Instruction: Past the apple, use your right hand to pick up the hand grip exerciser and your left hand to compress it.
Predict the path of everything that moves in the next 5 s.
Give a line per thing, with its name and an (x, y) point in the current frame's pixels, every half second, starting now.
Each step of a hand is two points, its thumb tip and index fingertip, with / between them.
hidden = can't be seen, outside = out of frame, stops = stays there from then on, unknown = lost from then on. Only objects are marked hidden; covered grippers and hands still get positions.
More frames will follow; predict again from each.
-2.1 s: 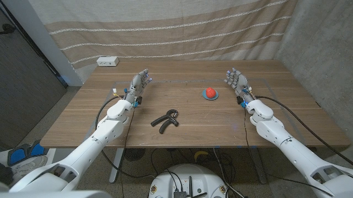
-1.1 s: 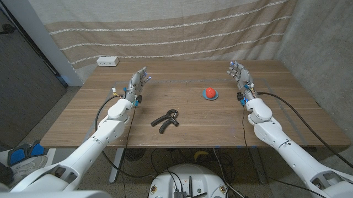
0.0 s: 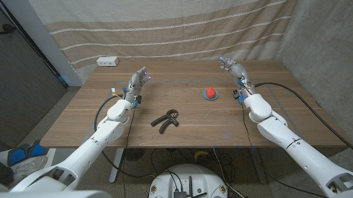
right robot hand: (222, 62)/(221, 58) (217, 65)/(215, 59) (211, 67)/(208, 60) (202, 68)/(199, 63) (194, 71)/(192, 66) (190, 75)/(189, 69) (185, 81)/(185, 74) (180, 86)/(179, 78) (176, 90)/(176, 83) (174, 94)/(174, 87) (174, 97)/(172, 90)

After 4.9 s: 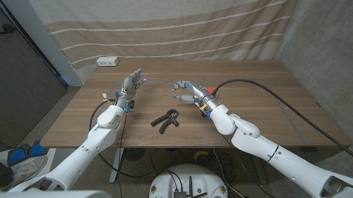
right robot hand: (174, 96)/(173, 90) (173, 99)/(171, 93) (171, 102)/(169, 96) (171, 104)/(169, 98) (172, 106)/(168, 100) (172, 108)/(168, 102) (172, 111)/(169, 104) (173, 112)/(170, 105) (173, 111)/(171, 105) stops

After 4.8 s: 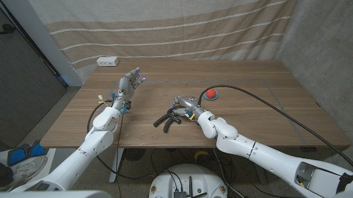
black hand grip exerciser: (168, 119) (170, 118) (171, 117) (173, 117) (174, 115) (175, 111) (177, 107) (179, 103) (180, 98) (180, 95) (181, 91)
left robot hand: (140, 74)/(138, 68) (139, 74)/(138, 68) (138, 73)/(138, 67) (139, 73)/(138, 67) (139, 72)/(138, 66) (139, 72)/(139, 66) (140, 71)/(139, 65) (142, 72)/(141, 66) (147, 74)/(146, 68) (154, 75)/(156, 71) (157, 74)/(165, 74)
right robot hand: (173, 111)/(172, 107) (174, 110)/(174, 106) (175, 109)/(175, 105) (176, 109)/(176, 105) (178, 107)/(178, 103) (181, 103)/(181, 99) (184, 98)/(184, 95) (186, 93)/(185, 89) (187, 89)/(186, 85) (188, 85)/(187, 81) (188, 81)/(187, 78)

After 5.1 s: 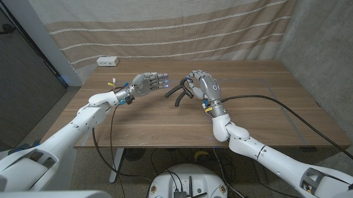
black hand grip exerciser: (180, 91) (178, 88) (177, 86) (175, 84) (176, 81) (175, 80) (178, 78) (181, 76) (183, 74) stops
left robot hand: (157, 74)/(167, 75) (160, 73)/(172, 76) (163, 73)/(176, 78) (165, 70)/(180, 79) (167, 71)/(181, 81) (168, 69)/(184, 81) (170, 67)/(186, 81) (171, 65)/(189, 80) (173, 62)/(192, 78) (177, 65)/(192, 76) (179, 68)/(193, 75)
right robot hand: (188, 80)/(187, 77) (187, 77)/(186, 73) (186, 74)/(185, 70) (185, 71)/(184, 67) (186, 68)/(185, 64) (186, 67)/(185, 63) (188, 65)/(186, 61) (190, 63)/(189, 59) (193, 60)/(192, 56) (194, 58)/(193, 54) (195, 57)/(192, 53)

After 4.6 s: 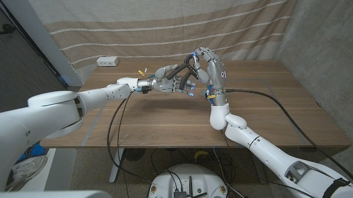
black hand grip exerciser: (184, 71) (184, 71) (185, 71) (184, 70) (182, 69) (181, 68) (180, 68) (179, 68) (179, 68) (180, 67) (179, 64)
left robot hand: (178, 66)/(192, 76) (179, 68)/(194, 75) (181, 70)/(195, 74) (180, 70)/(193, 73) (178, 70)/(190, 72) (176, 69)/(188, 71) (175, 69)/(186, 71) (174, 69)/(185, 72) (173, 68)/(184, 73) (176, 68)/(185, 71) (176, 65)/(183, 66)
right robot hand: (195, 57)/(193, 53) (194, 56)/(192, 53) (194, 56)/(191, 52) (192, 57)/(190, 53) (190, 58)/(188, 53) (187, 59)/(186, 54) (195, 56)/(193, 50) (202, 52)/(200, 46) (210, 48)/(206, 42) (215, 47)/(210, 42) (217, 46)/(211, 42)

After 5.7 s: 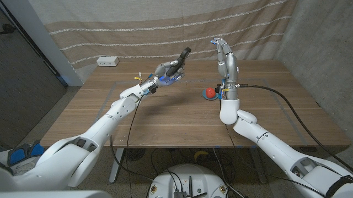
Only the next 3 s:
black hand grip exerciser: (179, 62) (178, 63) (176, 63) (172, 62) (170, 62) (167, 61) (166, 61)
left robot hand: (177, 62)/(183, 64) (178, 64)/(183, 65) (177, 69)/(180, 62) (176, 70)/(173, 56) (175, 70)/(170, 51) (173, 70)/(165, 49) (172, 69)/(162, 48)

